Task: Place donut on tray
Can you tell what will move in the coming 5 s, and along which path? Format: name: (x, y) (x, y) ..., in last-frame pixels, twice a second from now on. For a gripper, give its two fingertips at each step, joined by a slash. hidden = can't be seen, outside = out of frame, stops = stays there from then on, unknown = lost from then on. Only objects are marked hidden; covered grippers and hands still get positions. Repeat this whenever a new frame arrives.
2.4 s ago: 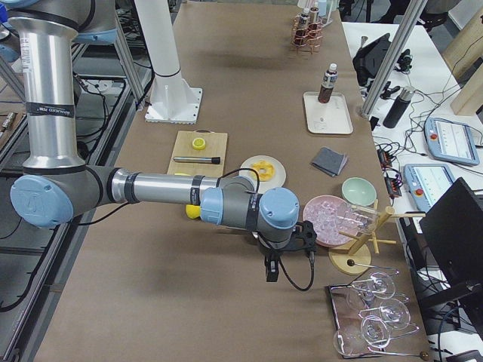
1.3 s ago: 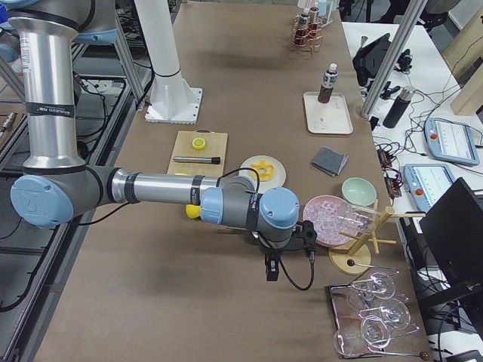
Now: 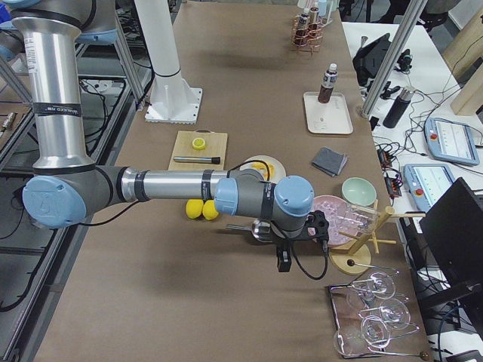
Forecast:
white plate with yellow donut: (263, 173) (263, 173) (263, 173) (263, 174) (263, 175) (263, 175) (263, 175) (263, 175) (263, 174) (265, 167) (268, 160)
black robot gripper: (284, 271)/(284, 265) (279, 267)/(279, 261) (277, 258)/(277, 252) (277, 242)/(277, 237) (278, 226)/(278, 221) (276, 214)/(276, 209) (270, 207)/(271, 203) (265, 208)/(266, 203) (261, 207)/(261, 203) (264, 197)/(265, 193) (268, 186)/(269, 183)

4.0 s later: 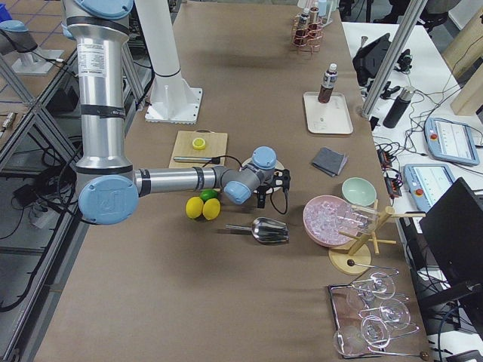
white plate with yellow donut: (263, 175) (265, 168) (268, 161) (272, 151) (281, 137) (299, 128) (310, 123) (318, 118) (326, 113) stops
black robot gripper: (260, 208)/(261, 204) (264, 198)/(265, 194) (268, 187)/(269, 184) (274, 176)/(274, 173) (284, 163)/(284, 160) (302, 151)/(303, 148) (313, 141)/(313, 138) (319, 132)/(320, 129) (326, 122)/(327, 120) (327, 123)/(328, 120) (330, 126)/(330, 123)

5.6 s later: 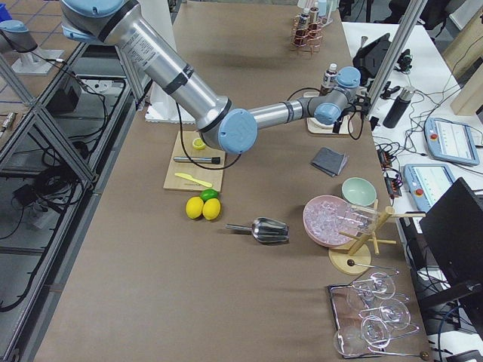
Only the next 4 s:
black robot gripper: (335, 134)/(336, 130) (325, 131)/(326, 127) (302, 160)/(302, 155) (285, 199)/(285, 195) (276, 237)/(275, 232) (267, 274)/(265, 268) (268, 272)/(266, 267) stops

